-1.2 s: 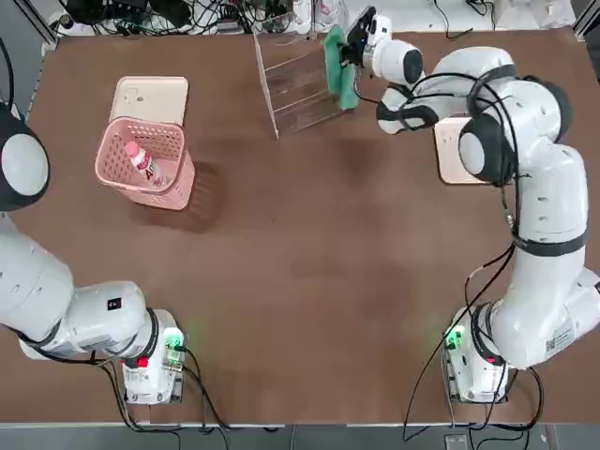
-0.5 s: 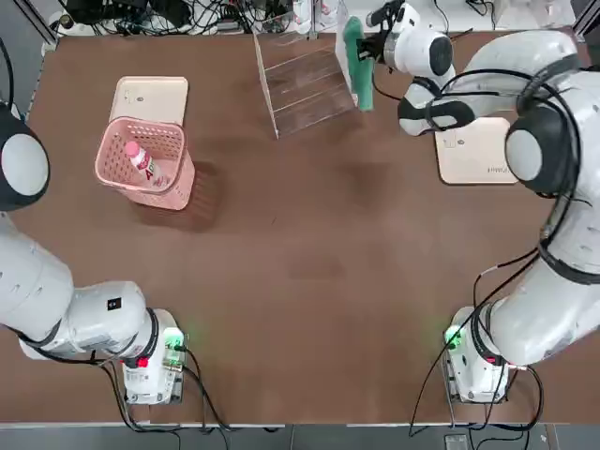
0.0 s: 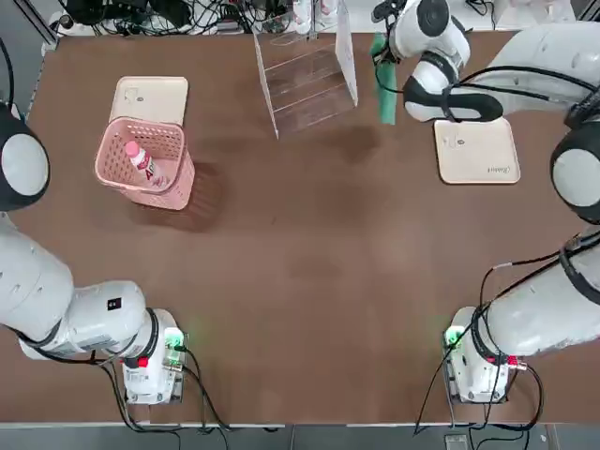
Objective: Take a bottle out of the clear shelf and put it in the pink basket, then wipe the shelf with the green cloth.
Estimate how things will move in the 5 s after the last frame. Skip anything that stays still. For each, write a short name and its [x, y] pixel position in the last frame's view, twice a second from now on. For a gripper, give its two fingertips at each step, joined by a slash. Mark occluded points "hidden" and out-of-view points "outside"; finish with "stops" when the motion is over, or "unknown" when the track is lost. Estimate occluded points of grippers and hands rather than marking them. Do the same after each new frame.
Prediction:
green cloth: [384, 79] [408, 84] [438, 96] [469, 107] [492, 120] [490, 140] [498, 155] [505, 159] [508, 162] stops
right gripper: [375, 58]/[376, 55] [405, 55]/[406, 53] [437, 72]/[437, 69] [469, 89]/[468, 86] [494, 107]/[492, 103] [493, 126]/[491, 122] [501, 143]/[500, 139] [511, 150]/[510, 147] [518, 156]/[516, 153] [527, 148]/[528, 140] [535, 131]/[540, 116]

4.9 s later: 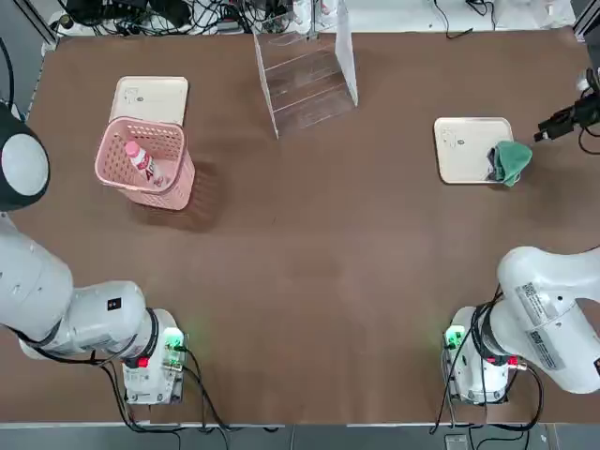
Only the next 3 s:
right gripper: [535, 139]/[539, 126] [519, 88]/[526, 72] [484, 35]/[498, 26] [470, 15]/[496, 14] [478, 15]/[507, 14] [486, 14]/[518, 15] [491, 14]/[524, 16]

